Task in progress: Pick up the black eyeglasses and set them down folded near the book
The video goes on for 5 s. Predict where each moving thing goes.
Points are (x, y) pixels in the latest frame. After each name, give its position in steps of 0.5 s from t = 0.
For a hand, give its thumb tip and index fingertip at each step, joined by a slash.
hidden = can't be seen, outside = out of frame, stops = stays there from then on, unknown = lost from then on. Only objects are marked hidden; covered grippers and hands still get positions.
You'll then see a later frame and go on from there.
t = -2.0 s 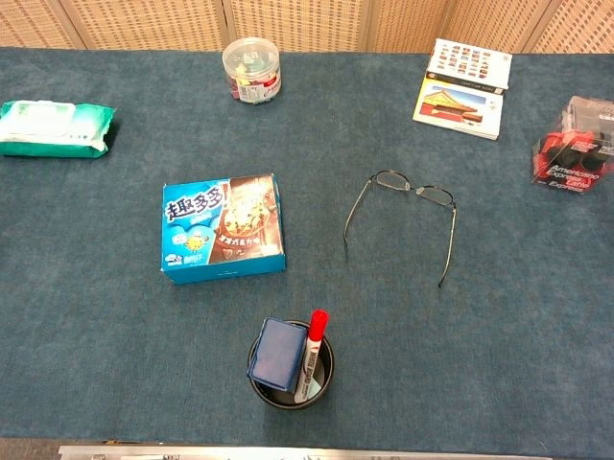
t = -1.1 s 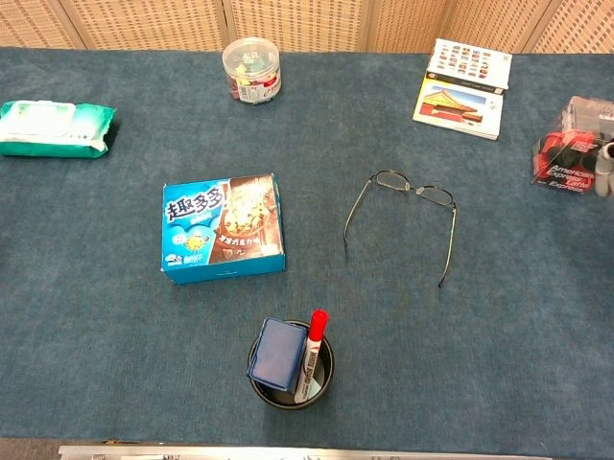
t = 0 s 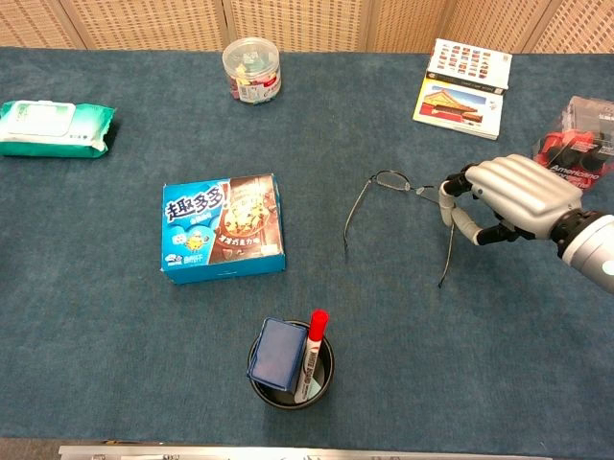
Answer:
black thin-framed eyeglasses: (405, 209) (405, 209) (405, 209) (410, 206) (422, 197) (426, 195) stops
silver five-fingered robot hand: (457, 213)/(448, 223) (440, 242)/(407, 220) (436, 241)/(401, 217) (435, 221)/(402, 191) (438, 194)/(408, 158) (433, 204)/(399, 168) (423, 216)/(380, 178) (442, 183)/(421, 175) (460, 173)/(449, 172) (454, 180)/(441, 179) (438, 186)/(426, 186)

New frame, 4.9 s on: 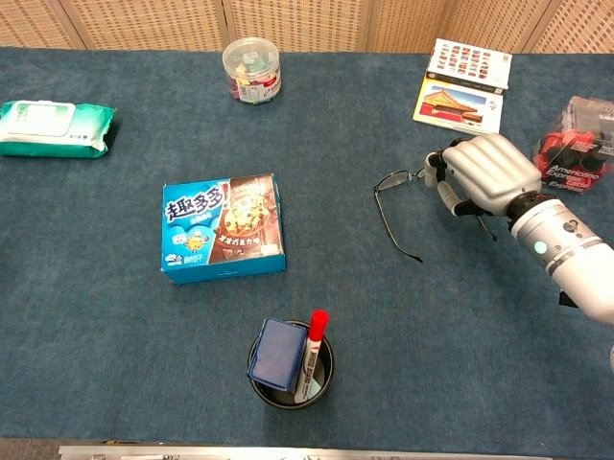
black thin-framed eyeglasses: (426, 195) (430, 189) (415, 170) (379, 143) (382, 144) (380, 145) (380, 145) (380, 145) (381, 143) (393, 137) (403, 134)
silver five-fingered robot hand: (442, 186)/(430, 186) (422, 184)/(411, 184) (404, 177)/(392, 178) (388, 173)/(376, 174) (383, 171)/(371, 172) (379, 161)/(363, 161) (364, 168)/(349, 160) (354, 190)/(325, 164) (357, 190)/(324, 159) (372, 178)/(342, 147) (392, 169)/(365, 137)

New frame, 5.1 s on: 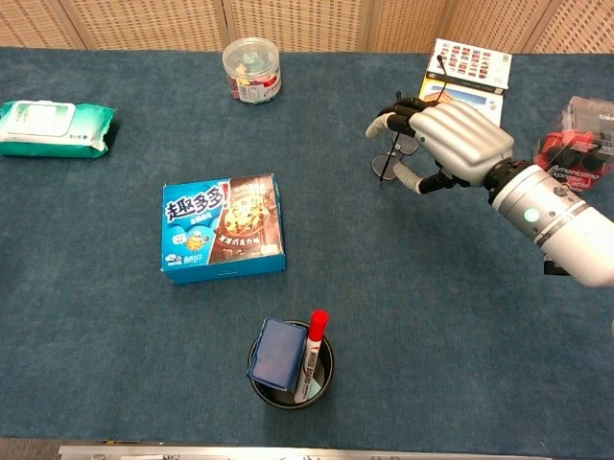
black thin-framed eyeglasses: (405, 133) (416, 136) (427, 139) (419, 139) (408, 140) stops
silver five-fingered robot hand: (396, 168)/(369, 135) (417, 164)/(392, 131) (432, 167)/(407, 136) (423, 170)/(398, 138) (416, 169)/(390, 137) (402, 157)/(374, 126) (393, 145)/(360, 116) (390, 140)/(353, 112) (401, 123)/(360, 96) (416, 104)/(377, 77) (412, 105)/(375, 78)

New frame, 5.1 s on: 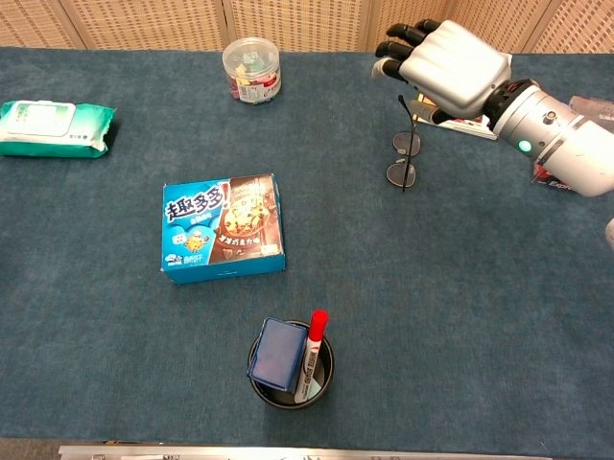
black thin-framed eyeglasses: (407, 140) (407, 140) (416, 140) (426, 142) (426, 143) (426, 145) (425, 148) (422, 149) (408, 149) stops
silver five-fingered robot hand: (412, 105)/(375, 78) (410, 112)/(374, 82) (429, 115)/(393, 87) (439, 124)/(406, 98) (434, 128)/(402, 104) (428, 134)/(397, 108) (424, 138)/(394, 113) (422, 139)/(390, 115) (419, 138)/(388, 112) (413, 142)/(383, 116) (416, 147)/(387, 123)

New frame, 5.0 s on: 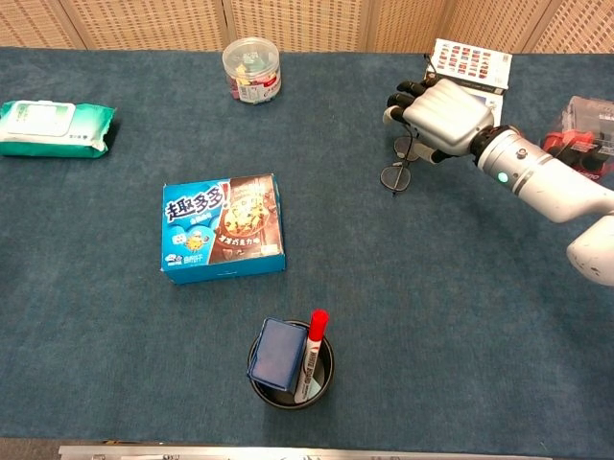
silver five-fingered robot hand: (416, 147)/(387, 123) (414, 145)/(383, 120) (405, 142)/(375, 116) (387, 112)/(355, 81) (408, 71)/(381, 31) (449, 60)/(431, 15) (459, 74)/(449, 33) (447, 82)/(443, 46) (436, 85)/(435, 59) (431, 89)/(431, 74) (432, 92)/(433, 82)

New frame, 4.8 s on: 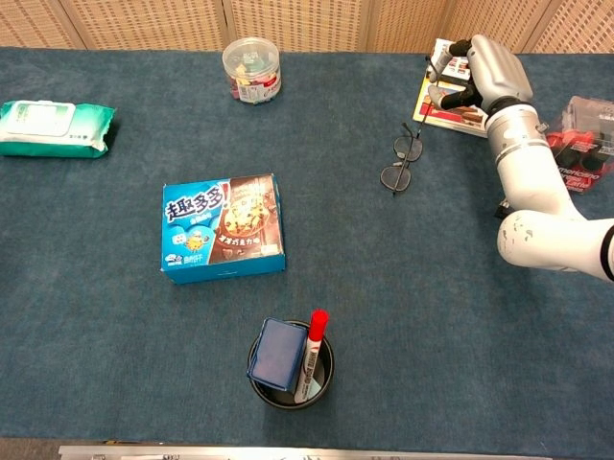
black thin-framed eyeglasses: (407, 149) (409, 149) (409, 150) (408, 152) (406, 156) (406, 158) stops
silver five-fingered robot hand: (432, 89)/(432, 80) (434, 96)/(435, 86) (433, 99)/(433, 92) (430, 109)/(428, 102) (424, 125)/(423, 118) (421, 136)/(421, 130) (419, 136)/(417, 123) (423, 145)/(410, 103) (436, 158)/(415, 119) (448, 168)/(424, 130) (452, 179)/(428, 145)

